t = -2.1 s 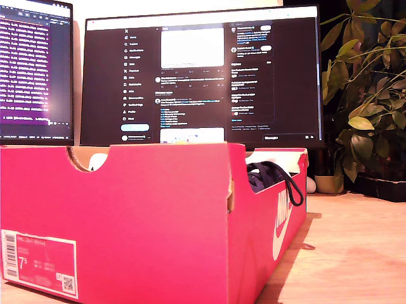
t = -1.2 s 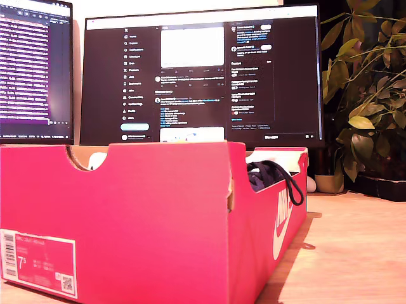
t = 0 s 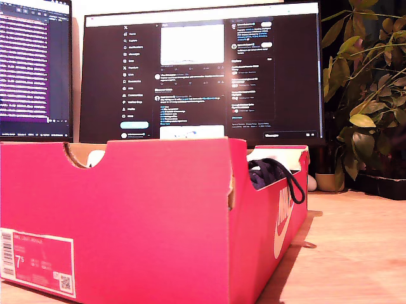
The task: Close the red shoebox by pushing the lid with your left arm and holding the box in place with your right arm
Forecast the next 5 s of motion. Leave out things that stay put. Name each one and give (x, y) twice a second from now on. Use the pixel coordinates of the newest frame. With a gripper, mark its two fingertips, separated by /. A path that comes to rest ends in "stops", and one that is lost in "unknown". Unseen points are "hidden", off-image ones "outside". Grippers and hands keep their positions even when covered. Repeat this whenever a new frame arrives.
red Nike shoebox: (154, 217) (154, 217) (153, 216) (151, 215) (151, 214) (154, 213) (159, 211) (159, 210) (161, 208) (158, 205) (141, 203)
left gripper: outside outside outside outside (9, 118)/(14, 117) (19, 111)/(24, 109) (33, 97)/(38, 96) (39, 84)/(44, 83) (60, 63)/(65, 62) (92, 30)/(97, 28) (156, 11)/(161, 10)
right gripper: outside (338, 167)/(337, 163) (310, 182)/(309, 177) (286, 200)/(285, 195) (286, 201)/(284, 196) (287, 201)/(285, 196) (288, 201)/(287, 196) (288, 201)/(287, 196) (290, 201)/(289, 196) (290, 200)/(288, 195) (305, 205)/(306, 200)

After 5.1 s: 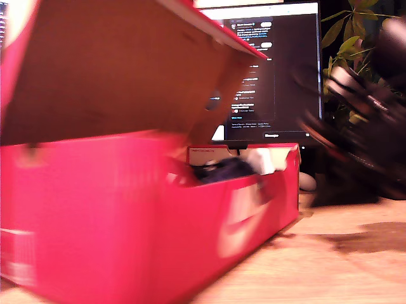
red Nike shoebox: (135, 203) (131, 208) (132, 210) stops
left gripper: (178, 8)/(183, 6) outside outside outside outside outside outside outside (30, 25)/(34, 23) outside outside
right gripper: (311, 206)/(313, 202) (368, 177)/(368, 172) (310, 124)/(309, 119) (278, 141)/(277, 136) (301, 148)/(300, 143) (359, 81)/(358, 76) outside outside outside outside outside

